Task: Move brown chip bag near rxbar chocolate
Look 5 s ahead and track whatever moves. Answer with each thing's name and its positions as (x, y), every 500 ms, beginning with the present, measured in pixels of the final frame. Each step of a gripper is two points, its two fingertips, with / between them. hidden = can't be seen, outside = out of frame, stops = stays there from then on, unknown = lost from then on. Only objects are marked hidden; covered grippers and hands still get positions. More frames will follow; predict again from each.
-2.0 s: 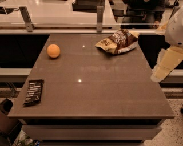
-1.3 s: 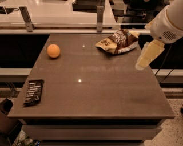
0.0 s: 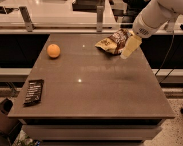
brown chip bag: (119, 42) (119, 42) (119, 42) (119, 42) (119, 42) (118, 42) (117, 42) (116, 42) (114, 41) stops
robot gripper with yellow fingers: (123, 57)/(130, 31) (120, 55)/(127, 31) (119, 53)/(125, 31) (119, 51)/(125, 31) (119, 50)/(125, 31) (117, 50)/(122, 31) (115, 51)/(120, 33) (114, 50)/(118, 35) (115, 47)/(117, 41) (115, 47)/(116, 42) (117, 45)/(118, 40)

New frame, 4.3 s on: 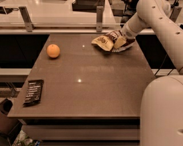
brown chip bag: (114, 41) (114, 41) (115, 40) (113, 39) (112, 39) (110, 38) (107, 39) (104, 42) (100, 46) (95, 51) (90, 56)
robot gripper with yellow fingers: (115, 47)/(116, 42) (116, 46)/(117, 41) (119, 43)/(119, 38) (119, 42)/(119, 36) (120, 40)/(119, 34) (120, 39)/(118, 33) (118, 39)/(115, 32) (116, 43)/(113, 35) (112, 47)/(109, 39) (108, 52)/(105, 43) (103, 56)/(99, 47)

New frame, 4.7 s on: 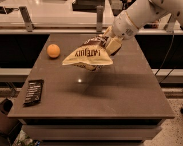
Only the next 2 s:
brown chip bag: (93, 53) (88, 57) (84, 59) (80, 60) (76, 62)
robot gripper with yellow fingers: (106, 54)/(102, 45) (101, 57)/(97, 48) (97, 59)/(93, 49) (94, 59)/(90, 49) (90, 60)/(86, 50)

